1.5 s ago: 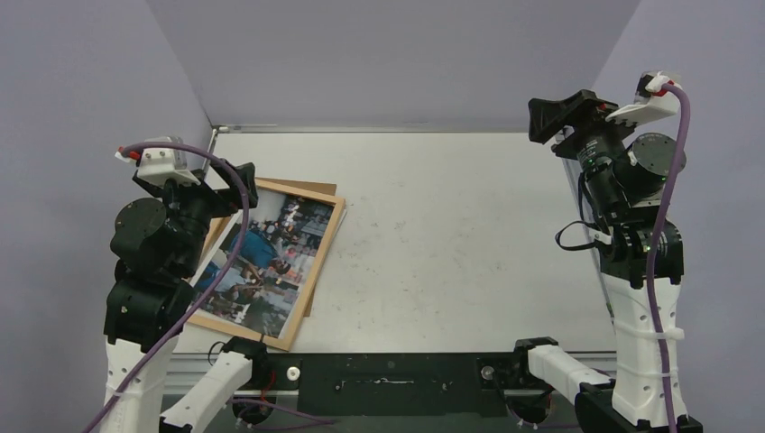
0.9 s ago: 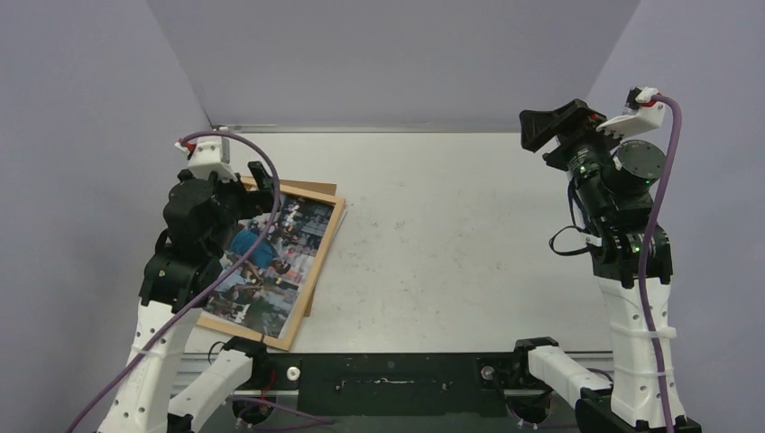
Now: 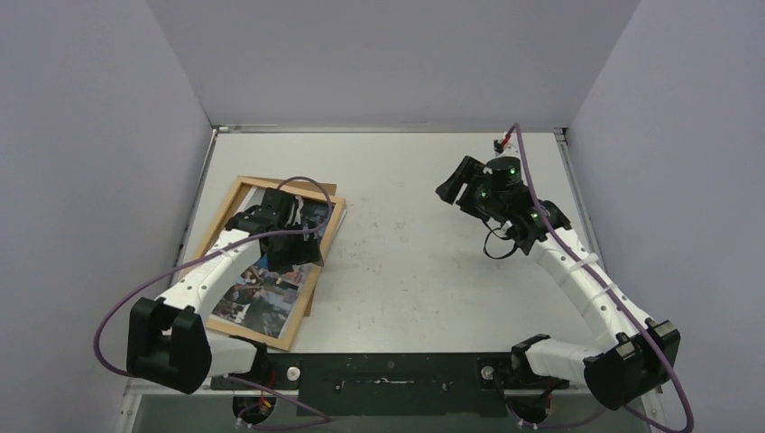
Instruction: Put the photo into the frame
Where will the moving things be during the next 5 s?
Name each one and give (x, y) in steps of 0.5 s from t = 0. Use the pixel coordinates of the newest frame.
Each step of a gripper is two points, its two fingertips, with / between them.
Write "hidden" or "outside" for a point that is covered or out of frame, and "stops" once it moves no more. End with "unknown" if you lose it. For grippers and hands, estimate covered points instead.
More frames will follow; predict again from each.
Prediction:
wooden picture frame: (262, 256) (262, 256) (262, 256) (258, 261) (258, 254) (251, 226) (270, 205) (306, 193) (338, 188) (350, 181) (368, 178)
robot's left gripper: (293, 269)/(322, 263) (303, 280)/(325, 278) (307, 273)/(323, 272) (312, 270)/(321, 270) (312, 255)/(320, 255) (303, 230)/(311, 231) (319, 202)/(327, 202) (359, 182)/(367, 181) (377, 168)/(384, 166) (383, 158)/(388, 155) (381, 141)/(385, 136)
robot's right gripper: (438, 190)/(461, 201) (421, 207)/(438, 215) (418, 210)/(434, 217) (418, 210)/(433, 217) (417, 210)/(433, 217) (412, 209)/(427, 217) (400, 214)/(415, 223) (377, 198)/(395, 208) (367, 189)/(382, 197) (366, 181)/(375, 189) (362, 179)/(366, 185)

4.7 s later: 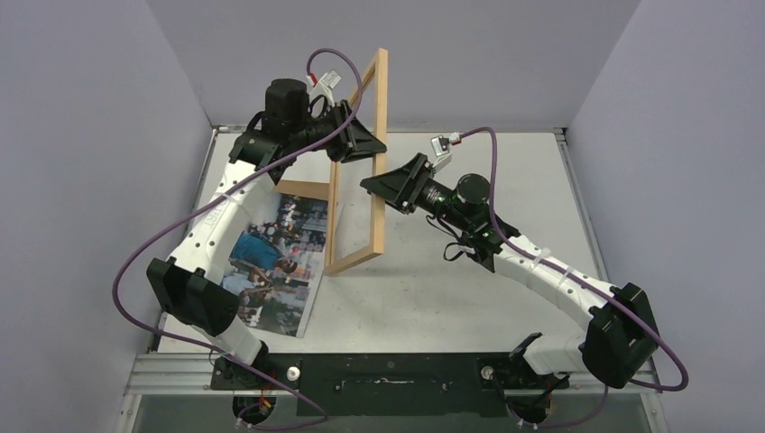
wooden picture frame: (355, 178) (379, 178) (403, 178) (427, 178) (478, 200) (472, 211) (456, 219) (443, 224) (439, 227) stops
robot's left gripper: (380, 150)/(385, 147) (380, 138)/(384, 134) (362, 143)/(375, 130) (321, 157)/(345, 145) (312, 187)/(339, 176) (305, 204)/(334, 193) (300, 221)/(329, 211) (295, 233)/(325, 222) (284, 236)/(316, 225) stops
robot's right gripper: (362, 181)/(369, 188) (363, 176)/(364, 180) (366, 180)/(369, 184) (393, 184)/(400, 187) (426, 208)/(436, 210) (414, 224)/(423, 225) (396, 248)/(405, 248) (385, 257)/(394, 256) stops

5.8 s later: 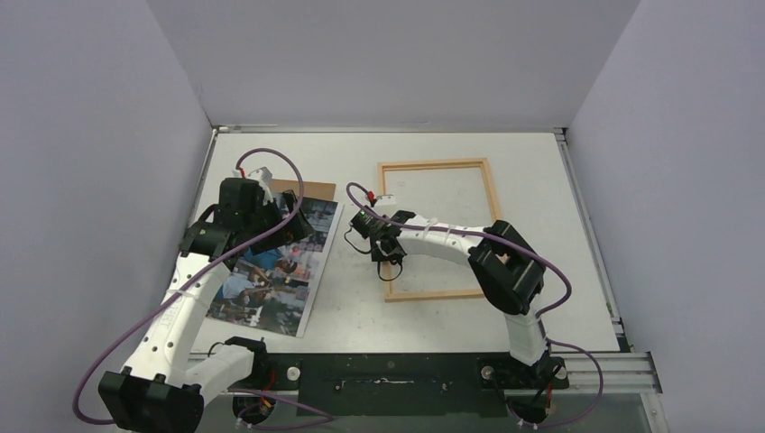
robot's left gripper: (281, 241)/(313, 230) (282, 245)/(313, 234) (281, 259)/(306, 246) (288, 268)/(306, 256) (299, 266)/(314, 257) (294, 260)/(309, 252) (294, 258)/(306, 253) stops
robot's right gripper: (382, 255)/(390, 254) (366, 243)/(378, 242) (348, 226)/(367, 228) (329, 234)/(345, 238) (339, 219)/(352, 224) (337, 194)/(349, 200) (336, 190)/(348, 198) (332, 188)/(343, 198) (328, 189)/(337, 198) stops

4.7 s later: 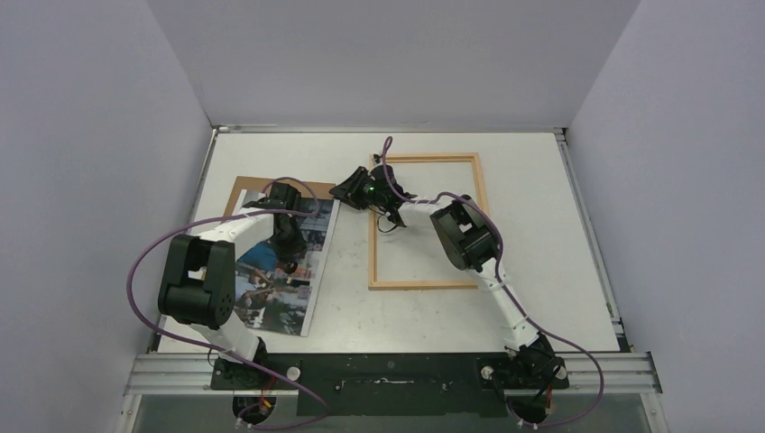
clear plastic sheet: (276, 258) (277, 257) (280, 254) (288, 245) (296, 236) (305, 225) (323, 211) (350, 198) (369, 195) (383, 191) (394, 185)
robot's left gripper: (294, 260)/(303, 257) (294, 260)/(302, 256) (288, 269)/(296, 265) (285, 277)/(293, 272) (279, 281)/(287, 275) (272, 283)/(280, 277) (268, 282)/(277, 276) (261, 268)/(269, 261) (259, 238)/(268, 230) (253, 194)/(275, 178) (260, 171)/(285, 153)
robot's right gripper: (330, 192)/(334, 196) (333, 194)/(334, 196) (338, 187)/(340, 188) (344, 178)/(346, 179) (336, 167)/(339, 167) (335, 159)/(338, 158) (346, 134)/(349, 133) (369, 114)/(372, 113) (385, 100)/(388, 99) (402, 96)/(406, 96) (431, 82)/(435, 81)

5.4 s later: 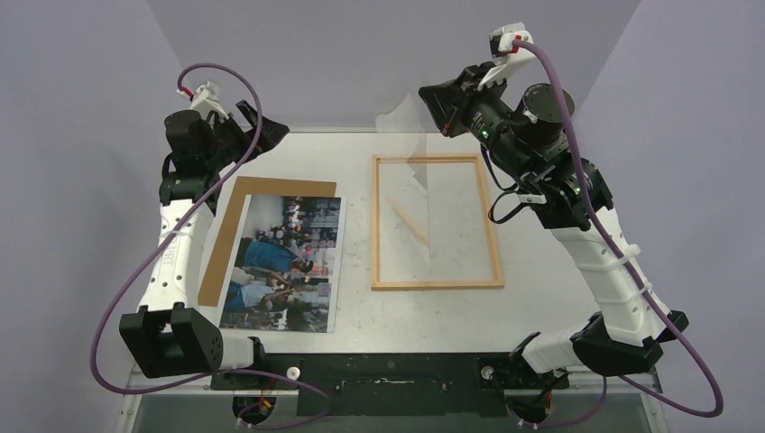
clear plastic sheet: (403, 179) (387, 174) (383, 178) (379, 183) (374, 188) (363, 206) (358, 213) (353, 215) (360, 216) stops
robot's left gripper: (263, 139)/(287, 127) (280, 132)/(299, 125) (289, 99)/(302, 105) (296, 74)/(310, 94) (315, 76)/(327, 114) (329, 96)/(327, 138) (336, 111)/(332, 143) (333, 144)/(331, 153) (328, 145)/(324, 162) (326, 140)/(321, 163) (326, 153)/(324, 160)
robot's right gripper: (423, 88)/(426, 87) (414, 97)/(417, 95) (422, 100)/(425, 98) (420, 103)/(423, 101) (397, 116)/(400, 114) (379, 127)/(381, 125) (361, 146)/(363, 143) (353, 147)/(355, 145) (352, 150)/(354, 148) stops

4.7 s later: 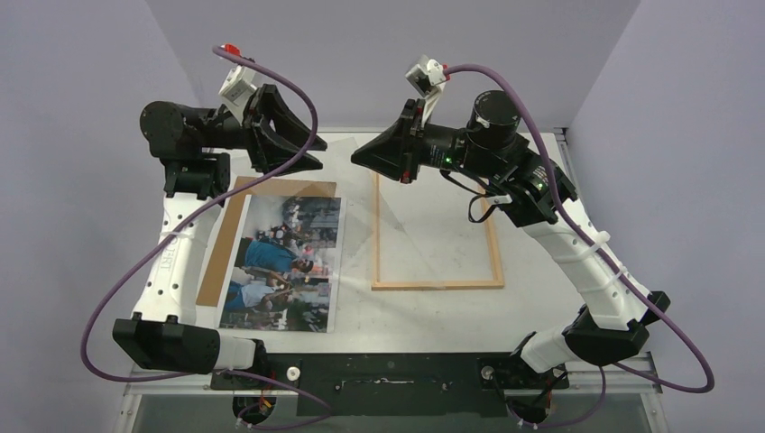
clear plastic sheet: (363, 215) (363, 213) (362, 211) (363, 210) (363, 208) (370, 206) (389, 192) (402, 205) (429, 217) (433, 220) (435, 221)
robot's left gripper: (326, 146)/(322, 162) (325, 154)/(324, 157) (323, 149)/(322, 152) (319, 146)/(319, 149) (314, 139)/(314, 141) (314, 132)/(313, 141) (281, 104)/(302, 116) (274, 173)/(298, 160) (300, 194)/(322, 180) (320, 210)/(341, 197) (334, 225)/(354, 213)
robot's right gripper: (353, 154)/(354, 152) (353, 154)/(354, 151) (353, 175)/(367, 154) (359, 187)/(362, 181) (362, 191)/(363, 187) (363, 190)/(364, 187) (386, 173)/(388, 172) (407, 159)/(409, 160) (427, 183)/(429, 184) (443, 187)/(444, 188) (453, 185)/(455, 186)

